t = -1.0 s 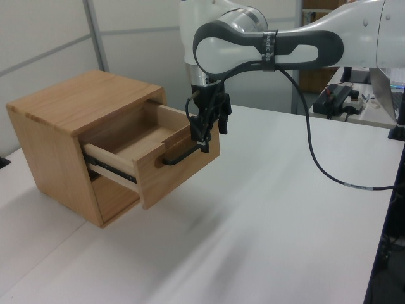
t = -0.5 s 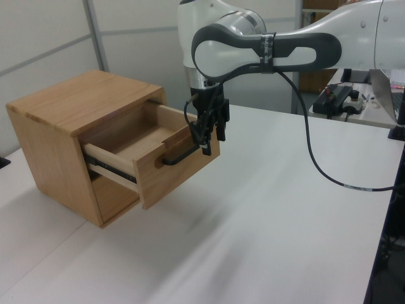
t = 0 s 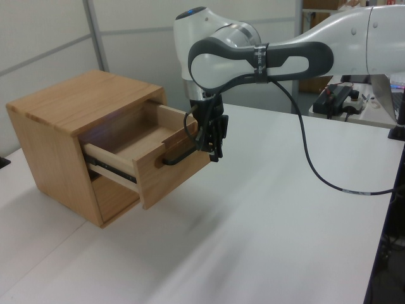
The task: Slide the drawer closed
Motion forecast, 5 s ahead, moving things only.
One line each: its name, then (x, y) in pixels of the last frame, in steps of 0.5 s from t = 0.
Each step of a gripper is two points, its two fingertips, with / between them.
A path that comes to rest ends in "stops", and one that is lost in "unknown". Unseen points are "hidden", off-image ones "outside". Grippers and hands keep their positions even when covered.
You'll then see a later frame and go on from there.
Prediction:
wooden drawer with black handle: (149, 148) (149, 148) (144, 146) (127, 138) (116, 133) (115, 132) (109, 130) (106, 128) (102, 126) stops
gripper: (219, 156)/(215, 161) (214, 170)/(213, 170) (200, 173)/(200, 173) (176, 159)/(176, 159) (160, 148)/(160, 148) (162, 146)/(162, 146) (160, 127)/(160, 127) (159, 131)/(159, 131) (148, 129)/(148, 129) (150, 129)/(150, 129) (186, 149)/(185, 149)

